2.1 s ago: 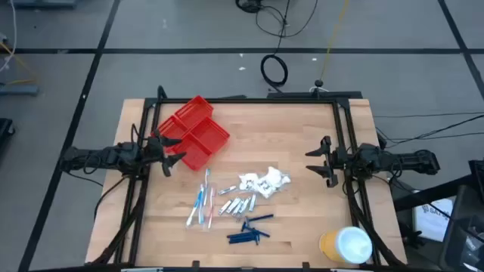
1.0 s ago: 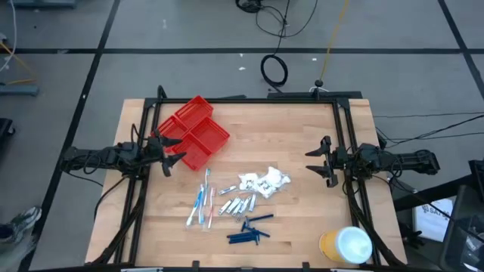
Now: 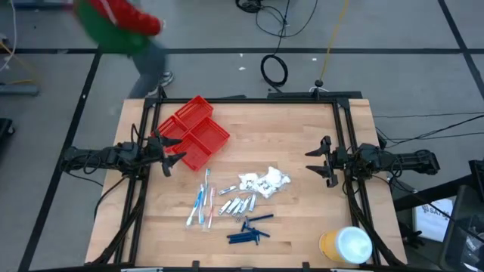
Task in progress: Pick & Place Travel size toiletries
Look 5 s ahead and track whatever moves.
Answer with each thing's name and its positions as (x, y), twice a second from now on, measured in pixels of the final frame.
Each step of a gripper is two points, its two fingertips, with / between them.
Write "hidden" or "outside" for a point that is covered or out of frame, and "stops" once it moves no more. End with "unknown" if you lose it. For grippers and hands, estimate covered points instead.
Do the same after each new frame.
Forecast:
clear bag of cotton balls: (277, 178) (277, 178) (277, 178) (277, 178) (277, 178) (277, 178) (278, 179) (280, 179) (276, 176) (271, 169) (263, 150)
white cotton ball: (286, 180) (286, 180) (286, 180) (286, 180) (286, 180) (286, 180) (286, 180) hidden hidden (270, 176) (261, 156)
robot's left gripper: (184, 141)/(187, 153) (184, 141)/(187, 153) (184, 141)/(187, 153) (184, 141)/(187, 153) (184, 141)/(187, 153) (184, 141)/(187, 153) (184, 141)/(187, 153) (184, 141)/(187, 153) (184, 142)/(188, 153) (184, 140)/(187, 151) (190, 134)/(193, 144)
robot's right gripper: (305, 167)/(304, 156) (305, 167)/(304, 156) (306, 166)/(305, 155) (320, 156)/(316, 146) (308, 150)/(308, 141) (279, 167)/(283, 155) (277, 183)/(280, 170) (282, 187)/(284, 177) (281, 180)/(281, 177) (272, 170)/(272, 167) (264, 149)/(264, 146)

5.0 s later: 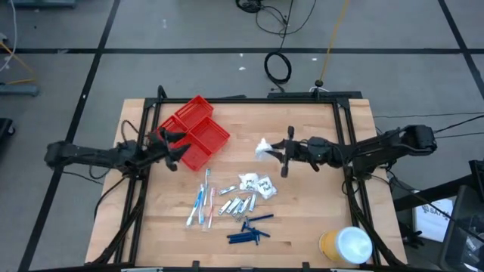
clear bag of cotton balls: (263, 150) (260, 135) (258, 134) (256, 131) (253, 125) (245, 113) (216, 106) (193, 107) (188, 109) (191, 110) (196, 112)
white cotton ball: (261, 156) (257, 140) (254, 140) (253, 141) (252, 143) (252, 136) (253, 128) stops
robot's left gripper: (190, 134)/(193, 144) (228, 131)/(233, 143) (254, 132)/(259, 145) (256, 131)/(256, 133) (253, 126)/(253, 126) (246, 113)/(246, 113) (210, 104)/(210, 104) (189, 107)/(189, 107) (181, 109)/(189, 110) (183, 100)/(195, 104) (192, 102)/(201, 108)
robot's right gripper: (264, 149)/(264, 146) (261, 135)/(261, 133) (258, 135)/(259, 132) (258, 135)/(259, 133) (256, 141)/(260, 129) (262, 135)/(271, 119) (264, 136)/(272, 121) (264, 136)/(272, 121) (263, 136)/(272, 121) (261, 135)/(270, 121) (249, 135)/(255, 123)

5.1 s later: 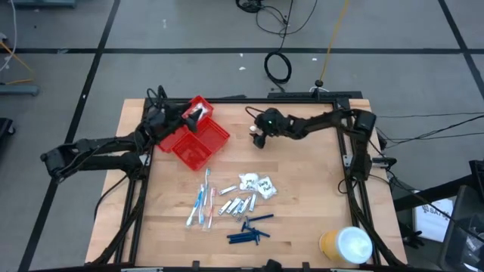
white cotton ball: (253, 128) (253, 128) (252, 124) (233, 142) (231, 156) (231, 155) (232, 154) hidden hidden (194, 113) (193, 115)
robot's left gripper: (193, 103)/(202, 109) (194, 105)/(203, 112) (195, 108)/(204, 114) (211, 128)/(214, 140) (230, 143)/(230, 158) (236, 149)/(235, 161) (235, 153)/(235, 154) (209, 117)/(209, 118) (194, 111)/(194, 112) (187, 107)/(196, 112) (203, 113)/(211, 122)
robot's right gripper: (249, 134)/(255, 122) (253, 132)/(256, 125) (251, 126)/(251, 126) (235, 145)/(235, 145) (234, 157)/(234, 157) (234, 156)/(234, 156) (234, 156)/(234, 155) (237, 160)/(233, 149) (236, 157)/(233, 145) (237, 159)/(234, 147) (258, 178)/(255, 165)

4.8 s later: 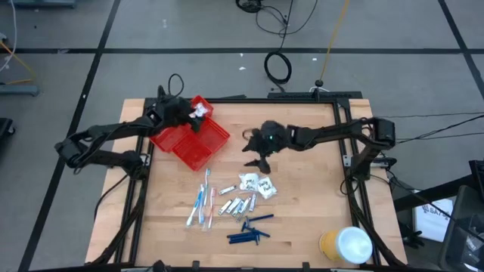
clear bag of cotton balls: (265, 187) (265, 187) (265, 186) (264, 179) (258, 154) (255, 143) (254, 139) (253, 137) (253, 137) hidden hidden
robot's left gripper: (198, 110)/(207, 118) (206, 115)/(214, 125) (210, 121)/(217, 131) (213, 125)/(219, 136) (229, 133)/(232, 145) (248, 138)/(251, 148) (247, 133)/(252, 142) (249, 131)/(253, 137) (250, 134)/(251, 135) (238, 118)/(238, 118) (186, 105)/(187, 105)
robot's right gripper: (244, 166)/(242, 153) (268, 196)/(265, 183) (268, 194)/(266, 181) (268, 187)/(267, 183) (261, 153)/(261, 151) (257, 142)/(258, 141) (257, 137)/(257, 136) (256, 138)/(257, 136) (256, 139)/(257, 136) (255, 152)/(259, 138) (257, 150)/(261, 136)

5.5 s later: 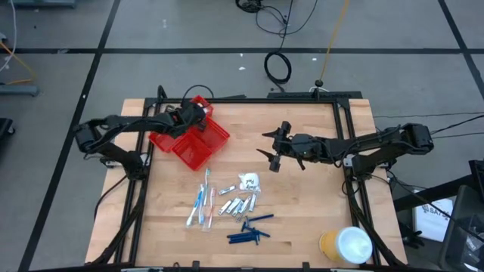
clear bag of cotton balls: (249, 182) (249, 182) (249, 182) (249, 182) (249, 182) (251, 168) (253, 144) (252, 138) (244, 129) (236, 121) (209, 107)
robot's left gripper: (190, 113)/(191, 114) (189, 109)/(200, 115) (200, 102)/(215, 111) (218, 117)/(229, 129) (220, 119)/(231, 131) (220, 119)/(230, 132) (226, 129)/(235, 139) (240, 133)/(248, 143) (247, 138)/(251, 144) (243, 133)/(243, 133) (193, 106)/(193, 106)
robot's right gripper: (257, 149)/(262, 135) (257, 149)/(262, 135) (256, 173)/(256, 160) (249, 187)/(249, 174) (250, 186)/(250, 176) (249, 178)/(249, 175) (255, 143)/(255, 142) (253, 138)/(254, 137) (253, 137)/(253, 136) (252, 142)/(255, 133) (253, 146)/(258, 133)

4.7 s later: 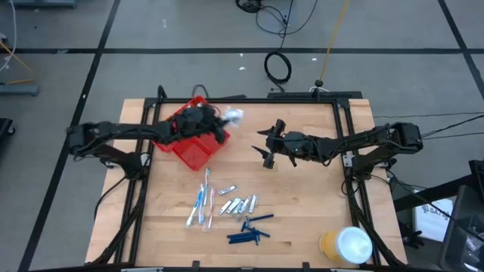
clear bag of cotton balls: (233, 117) (198, 106) hidden hidden hidden hidden (195, 113) stops
silver nail clipper: (253, 202) (253, 202) (253, 202) (253, 202) (253, 202) (253, 202) (253, 202) (251, 203) (248, 200) (250, 175) (256, 138)
robot's left gripper: (228, 119)/(228, 120) (187, 109)/(188, 109) (196, 116)/(197, 116) (194, 114)/(201, 117) (196, 108)/(208, 114) (218, 119)/(226, 129) (222, 122)/(226, 135) (222, 124)/(226, 137) (222, 126)/(226, 138) (224, 133)/(229, 147) (230, 124)/(235, 137)
robot's right gripper: (252, 145)/(257, 132) (253, 144)/(258, 131) (253, 143)/(258, 130) (253, 143)/(258, 130) (252, 154)/(254, 140) (257, 201)/(252, 188) (256, 208)/(251, 197) (255, 206)/(252, 199) (252, 199)/(251, 199) (250, 170)/(250, 169) (258, 143)/(259, 142)

